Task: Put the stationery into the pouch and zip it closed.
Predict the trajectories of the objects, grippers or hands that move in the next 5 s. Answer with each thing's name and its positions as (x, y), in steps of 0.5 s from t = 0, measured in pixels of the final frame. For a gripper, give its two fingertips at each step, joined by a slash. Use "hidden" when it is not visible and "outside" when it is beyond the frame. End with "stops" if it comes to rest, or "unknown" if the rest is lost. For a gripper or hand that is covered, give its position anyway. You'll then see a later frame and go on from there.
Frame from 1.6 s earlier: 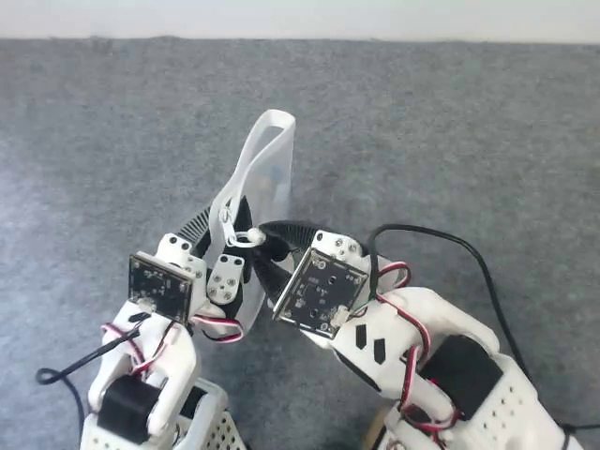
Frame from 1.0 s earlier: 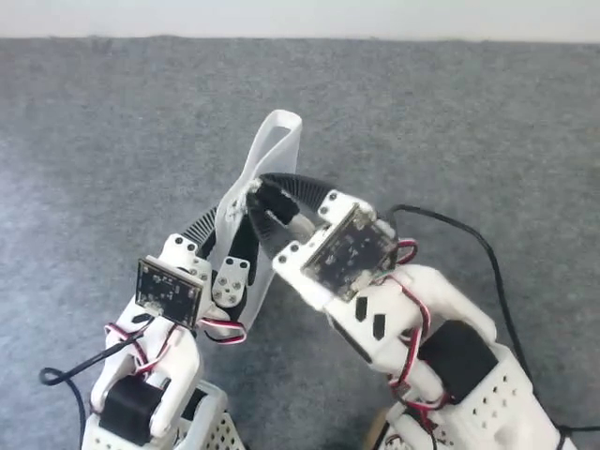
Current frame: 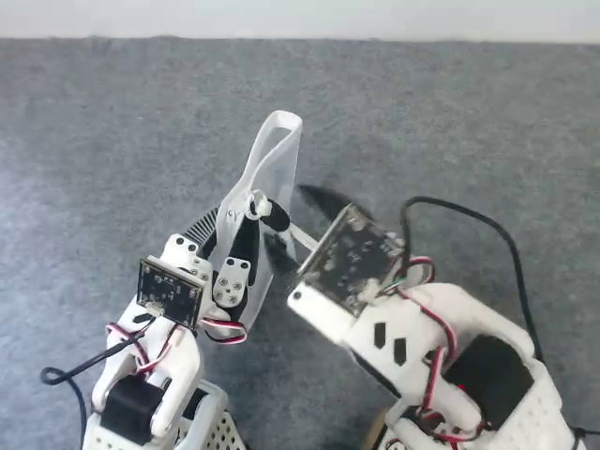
left gripper: (234, 201)/(253, 202) (233, 201)/(250, 202) (232, 200)/(248, 202) (233, 199)/(250, 198) (236, 198)/(251, 197) (237, 203)/(266, 210) (235, 205)/(262, 209) (233, 203)/(250, 201) stops
right gripper: (263, 233)/(298, 186) (255, 214)/(278, 179) (249, 195)/(263, 171) (250, 172)/(264, 149) (259, 138)/(272, 121) (261, 152)/(274, 135) (256, 173)/(269, 155) (281, 137)/(288, 125) (301, 126)/(311, 115) (287, 155)/(305, 136) (262, 187)/(283, 159)

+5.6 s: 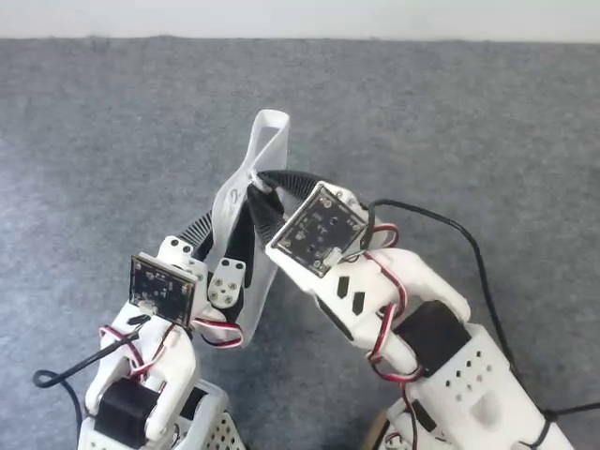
translucent white zipper pouch: (247, 227) (251, 228) (251, 223) (249, 232) (248, 242) (233, 245) (227, 244) (232, 244) (237, 244) stops
left gripper: (231, 202)/(247, 201) (235, 202)/(251, 200) (233, 200)/(247, 199) (228, 202)/(260, 210) (224, 215)/(262, 228) (203, 219)/(227, 228) (196, 218)/(211, 225) (207, 220)/(222, 229) (216, 223)/(230, 232) (220, 226)/(233, 235) (222, 227)/(234, 237)
right gripper: (249, 185)/(258, 173) (268, 140)/(277, 132) (265, 116)/(275, 106) (269, 148)/(278, 139) (268, 183)/(277, 176) (263, 233)/(277, 211) (258, 244)/(274, 215) (253, 222)/(265, 198) (252, 199)/(262, 179) (266, 167)/(277, 152) (280, 144)/(292, 131)

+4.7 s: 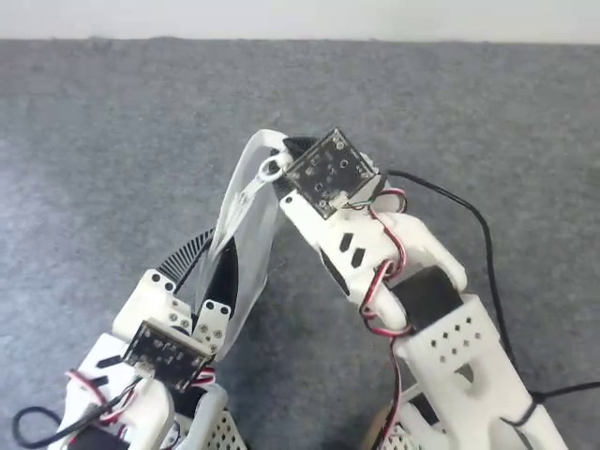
translucent white zipper pouch: (239, 243) (242, 240) (243, 238) (243, 237) (243, 237) (241, 238) (240, 238) (236, 239) (220, 238) (192, 245) (160, 257)
left gripper: (221, 227)/(233, 236) (222, 228)/(234, 237) (222, 227)/(234, 237) (222, 227)/(234, 237) (221, 226)/(233, 236) (219, 224)/(232, 234) (218, 223)/(231, 233) (213, 224)/(225, 232) (181, 221)/(212, 223) (116, 219)/(159, 206) (40, 219)/(81, 187)
right gripper: (272, 155)/(283, 141) (286, 137)/(298, 125) (294, 127)/(306, 118) (305, 125)/(316, 115) (309, 115)/(320, 107) (306, 104)/(317, 99) (304, 98)/(315, 94) (328, 117)/(340, 112) (347, 133)/(359, 128) stops

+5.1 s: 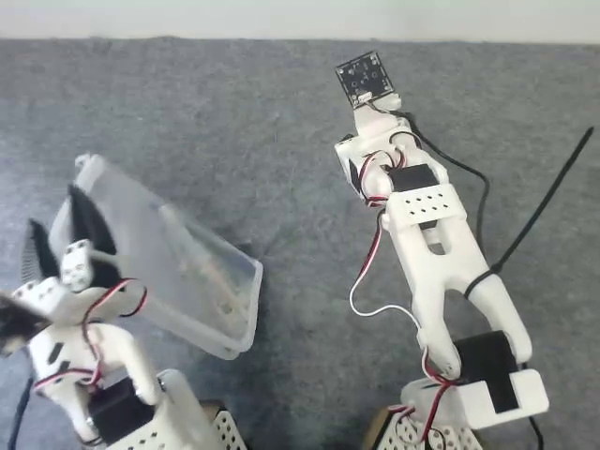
translucent white zipper pouch: (156, 259) (145, 298) (145, 303) stops
left gripper: (30, 219)/(70, 185) (1, 233)/(21, 194) (27, 220)/(37, 197) (62, 202)/(69, 198) (84, 194)/(90, 192) (106, 190)/(112, 189) (138, 188)/(143, 188) (174, 191)/(180, 191) (217, 202)/(228, 205) (222, 218)/(243, 224) (228, 249)/(250, 256)
right gripper: (349, 134)/(360, 130) (349, 134)/(360, 130) (350, 135)/(361, 131) (354, 138)/(363, 135) (366, 163)/(373, 160) (382, 187)/(389, 186) (397, 203)/(403, 203) (405, 216)/(411, 216) (401, 234)/(408, 234) (400, 264)/(407, 263) (400, 294)/(407, 293)

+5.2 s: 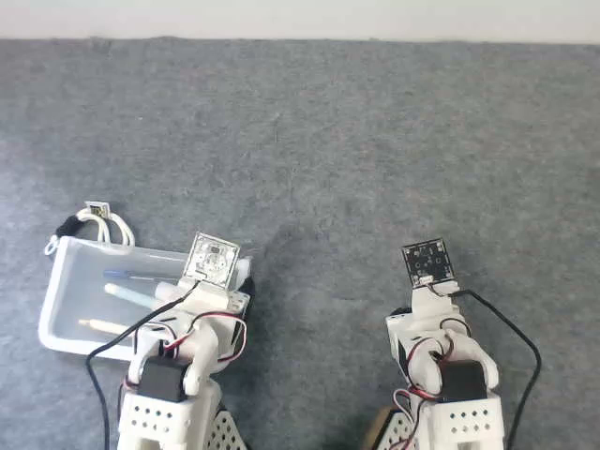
left gripper: (232, 269)/(250, 277) (233, 282)/(249, 289) stops

